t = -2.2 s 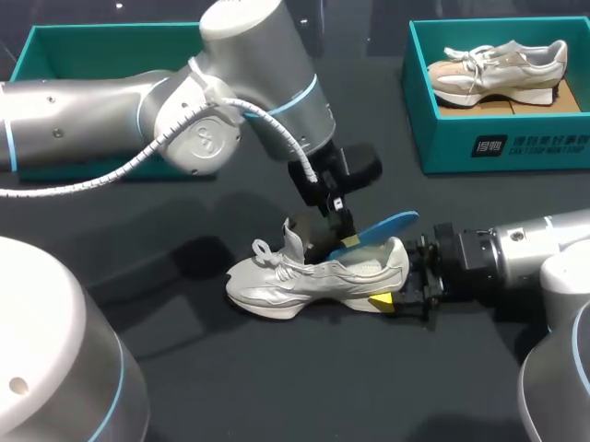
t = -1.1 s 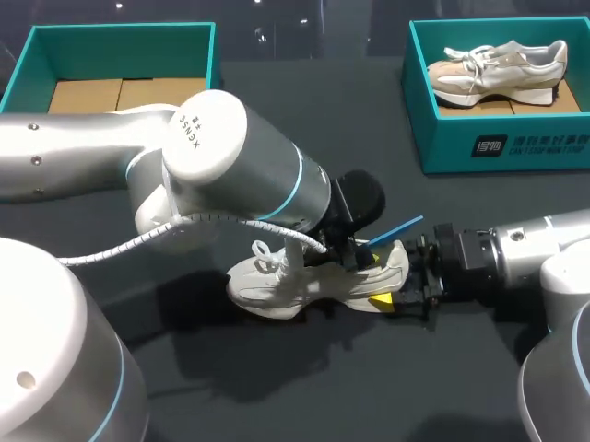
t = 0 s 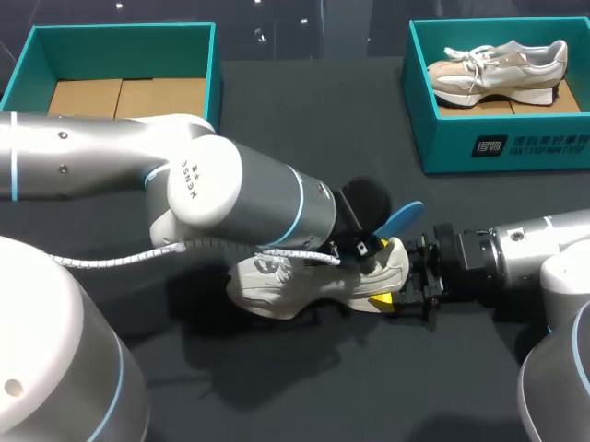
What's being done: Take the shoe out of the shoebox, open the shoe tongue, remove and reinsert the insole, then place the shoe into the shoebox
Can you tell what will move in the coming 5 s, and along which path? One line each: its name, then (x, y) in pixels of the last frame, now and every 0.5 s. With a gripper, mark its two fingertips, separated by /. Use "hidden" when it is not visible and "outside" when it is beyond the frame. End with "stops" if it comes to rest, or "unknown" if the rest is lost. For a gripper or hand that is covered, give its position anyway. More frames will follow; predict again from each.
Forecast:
blue and black insole: (350, 247) (371, 234) (387, 222) (422, 194) (409, 176) (417, 161) (411, 163) (397, 170) (373, 182) (353, 192) (333, 202)
robot's left gripper: (381, 244)/(382, 246) (404, 230)/(405, 232) (423, 216)/(425, 218) (458, 188)/(460, 190) (440, 159)/(442, 161) (448, 154)/(450, 155) (438, 145)/(440, 147) (429, 150)/(431, 152) (396, 165)/(397, 167) (364, 173)/(364, 175) (350, 184)/(350, 185)

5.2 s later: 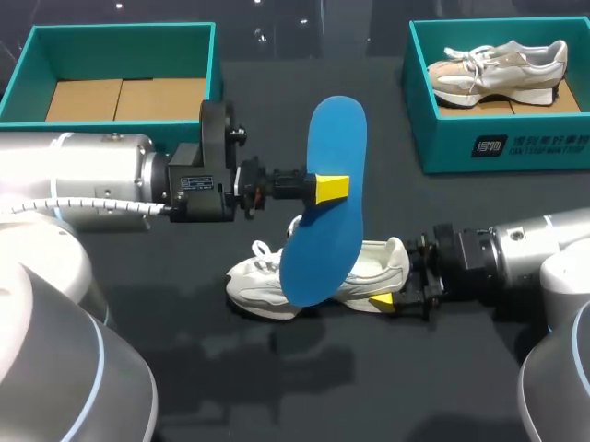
robot's right gripper: (370, 302)/(368, 265) (379, 299)/(376, 259) (381, 295)/(378, 255) (382, 289)/(380, 250) (373, 282)/(372, 242) (374, 282)/(373, 241) (368, 268)/(367, 226) (354, 259)/(349, 219) (348, 266)/(345, 238) (342, 260)/(342, 255) (342, 257)/(342, 256)

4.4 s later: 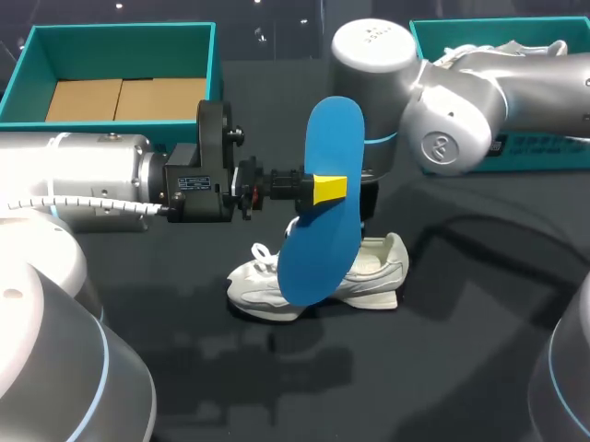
white sneaker: (319, 277) (317, 273) (317, 266) (317, 259) (322, 260) (325, 263) (326, 266) stops
robot's right gripper: (344, 262)/(342, 253) (341, 258)/(341, 257) (345, 252)/(346, 250) (349, 252)/(350, 251) (350, 259)/(351, 258) (355, 266)/(356, 265) (348, 275)/(350, 275) (343, 281)/(345, 281) (344, 277)/(346, 277) (346, 283)/(348, 283) (339, 285)/(352, 284)

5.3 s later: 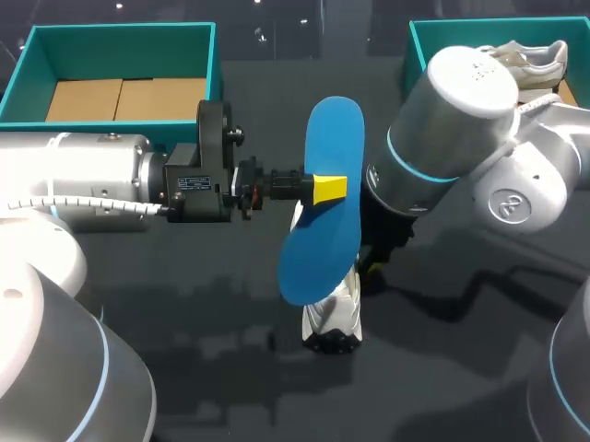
blue and black insole: (324, 206) (324, 206) (319, 165) (322, 155) (321, 163) (313, 158) (317, 159) (324, 161) (331, 157) (339, 157) (344, 155)
robot's left gripper: (345, 186)/(346, 187) (345, 186)/(346, 187) (338, 163)/(338, 165) (338, 162)/(338, 165) (334, 173)/(334, 177) (330, 178)/(329, 181) (336, 173)/(336, 176) (341, 182)/(341, 184) (350, 178)/(350, 180) (359, 176)/(358, 178) (363, 176)/(363, 178)
robot's right gripper: (327, 272)/(360, 271) (345, 250)/(385, 255) (364, 211)/(394, 221) (370, 196)/(397, 213) (383, 160)/(397, 189) (376, 141)/(386, 179) (368, 136)/(374, 176) (363, 127)/(364, 170) (345, 134)/(346, 162) (339, 141)/(338, 158) (336, 153)/(336, 155)

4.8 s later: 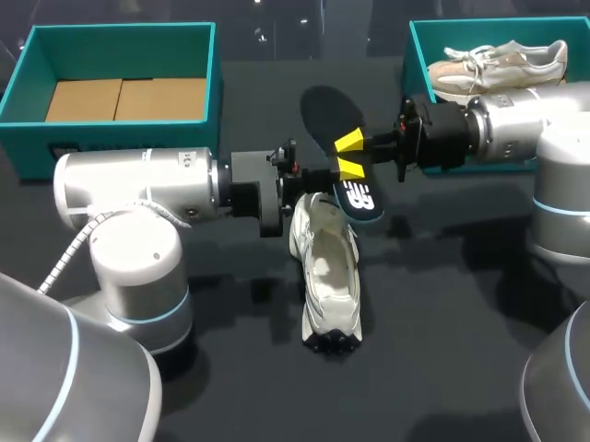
blue and black insole: (342, 153) (347, 157) (354, 168) (351, 169) (348, 170) stops
robot's left gripper: (362, 176)/(362, 178) (361, 170)/(358, 184) (321, 137)/(309, 185) (306, 121)/(290, 170) (309, 98)/(279, 147) (324, 69)/(288, 118) (358, 66)/(310, 106) (374, 61)/(319, 88) (383, 56)/(325, 68) (391, 55)/(333, 57) (392, 41)/(331, 47)
robot's right gripper: (335, 149)/(335, 156) (338, 154)/(338, 157) (346, 165)/(346, 168) (344, 166)/(344, 168) (337, 171)/(337, 173) stops

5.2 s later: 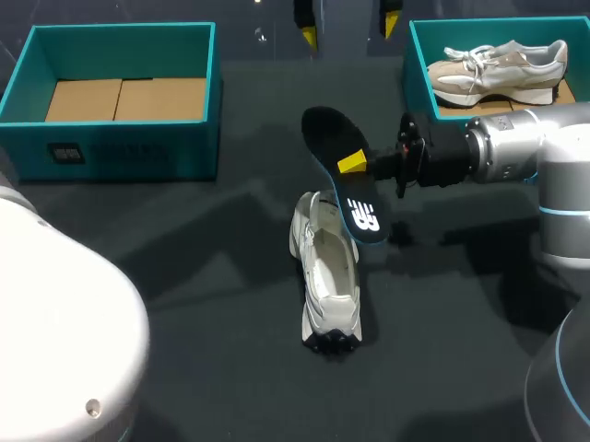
blue and black insole: (346, 171) (346, 171) (346, 171) (346, 171) (346, 171) (344, 171) (337, 169) (330, 167) (325, 165) (321, 163) (314, 161)
robot's left gripper: (380, 38)/(319, 49) (347, 47)/(288, 70) (330, 45)/(282, 85) (314, 70)/(279, 111) (302, 76)/(283, 121) (299, 89)/(283, 131) (303, 120)/(290, 162) (312, 132)/(306, 162) (319, 138)/(316, 154) (325, 144)/(324, 149) (324, 142)/(323, 145)
robot's right gripper: (338, 171)/(337, 173) (337, 171)/(337, 173) (337, 171)/(337, 173) (337, 171)/(337, 173) (337, 171)/(337, 173) (338, 168)/(338, 170) (330, 160)/(330, 163) (324, 162)/(324, 164) (311, 162)/(311, 165) (307, 160)/(307, 162) (322, 154)/(320, 172)

